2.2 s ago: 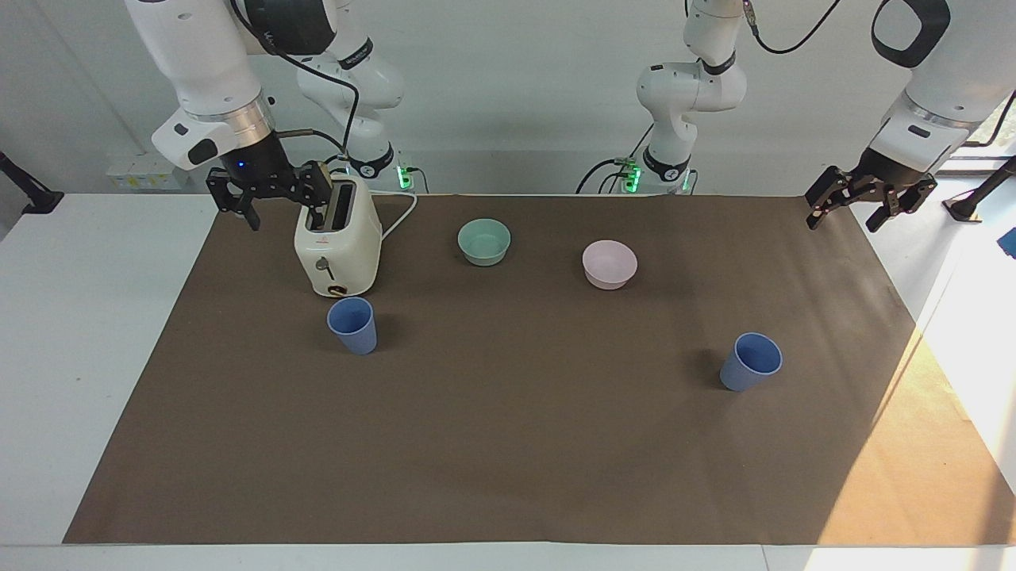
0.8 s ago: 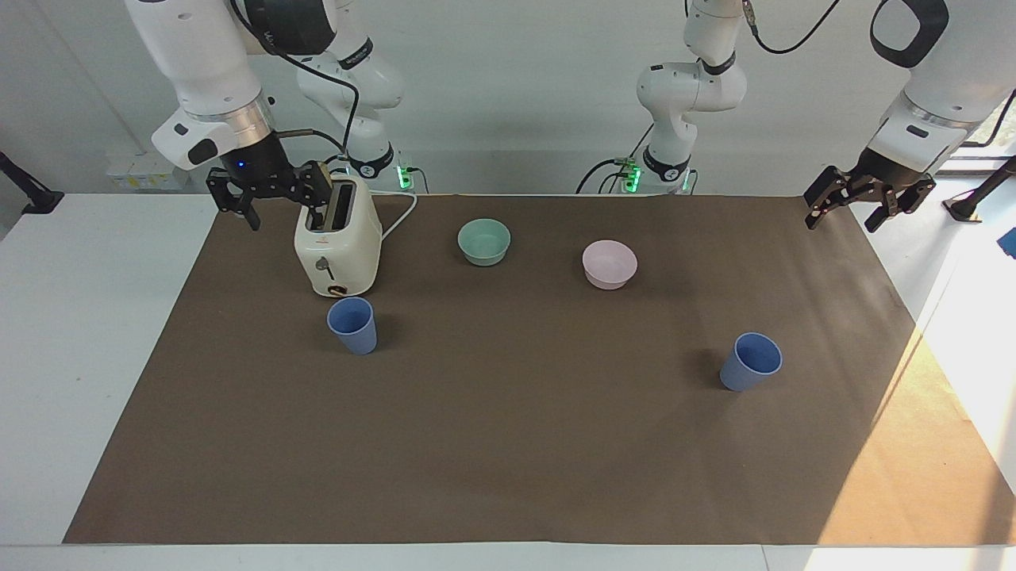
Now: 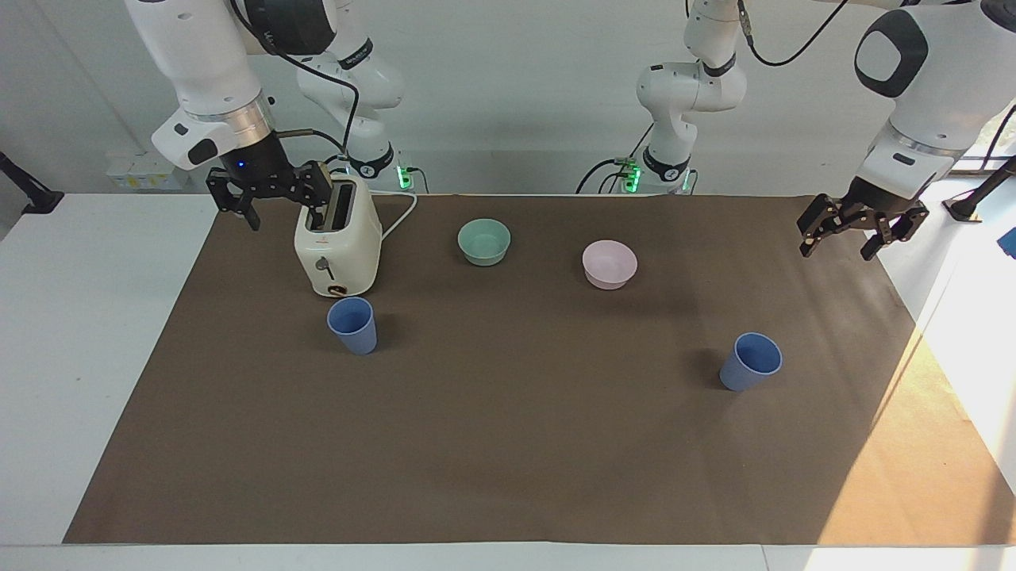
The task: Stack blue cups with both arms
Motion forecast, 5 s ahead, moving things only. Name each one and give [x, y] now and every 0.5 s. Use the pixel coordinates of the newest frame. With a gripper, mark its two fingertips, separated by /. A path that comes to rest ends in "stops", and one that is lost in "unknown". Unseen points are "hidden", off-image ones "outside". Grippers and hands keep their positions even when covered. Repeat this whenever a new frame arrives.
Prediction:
blue cup: [751, 362] [751, 362] [751, 362] [751, 362] [751, 362] [710, 358] [611, 344] [572, 335] [550, 327] stops
left gripper: [256, 228]/[319, 222] [256, 228]/[319, 222] [256, 228]/[319, 222] [256, 228]/[319, 222] [256, 228]/[319, 222] [256, 228]/[319, 222] [256, 228]/[319, 222] [256, 228]/[319, 222] [256, 228]/[319, 222] [256, 228]/[319, 222] [262, 252]/[325, 246]
right gripper: [805, 255]/[865, 259] [798, 311]/[857, 312] [781, 348]/[834, 350] [774, 356]/[814, 359] [769, 358]/[775, 360] [726, 352]/[731, 354] [627, 337]/[632, 339] [586, 329]/[607, 331] [562, 324]/[607, 325] [668, 305]/[719, 305] [787, 279]/[846, 281]

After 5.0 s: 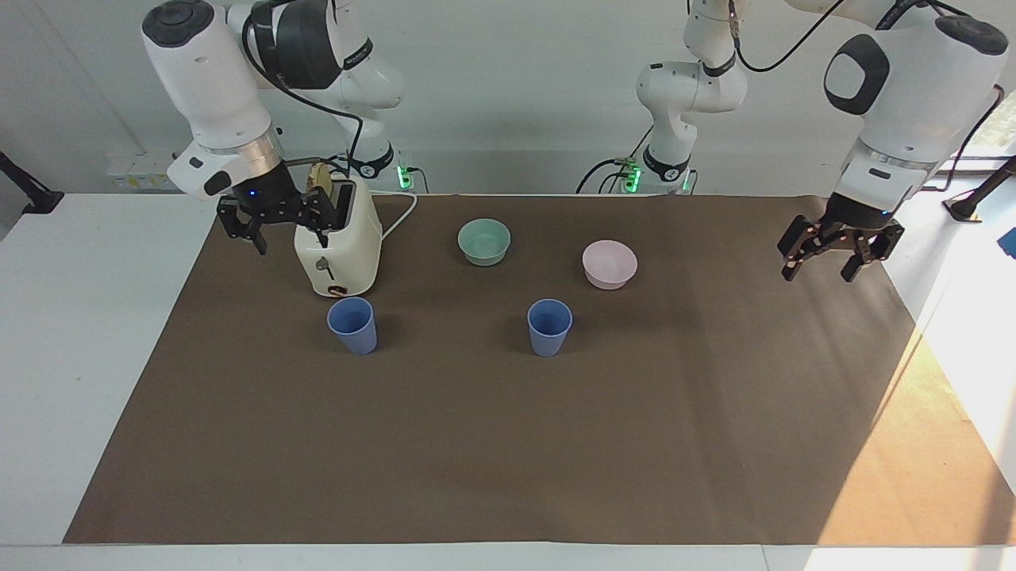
blue cup: [352, 325] [352, 325] [352, 325] [353, 325] [357, 323] [397, 306] [488, 294] [543, 292] [559, 305] stops
left gripper: [262, 252]/[325, 246] [283, 301]/[341, 295] [299, 324]/[352, 317] [312, 326]/[351, 321] [336, 321]/[341, 320] [371, 303]/[375, 301] [466, 288]/[470, 286] [522, 284]/[527, 282] [538, 297]/[543, 295] [538, 295]/[542, 293] [530, 295]/[545, 293]
right gripper: [787, 279]/[846, 281] [817, 245]/[875, 249] [801, 235]/[858, 239] stops

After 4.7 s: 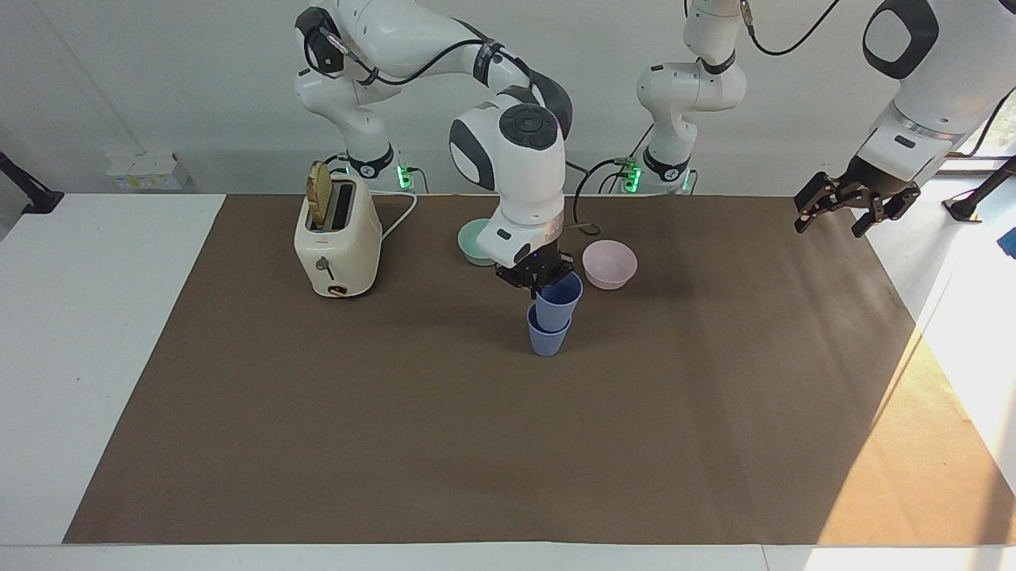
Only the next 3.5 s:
left gripper: [537, 292]/[541, 290] [526, 297]/[546, 293] [491, 294]/[541, 292] [364, 259]/[428, 255] [286, 218]/[354, 212] [264, 223]/[329, 215] [257, 224]/[321, 218] [257, 224]/[321, 217]

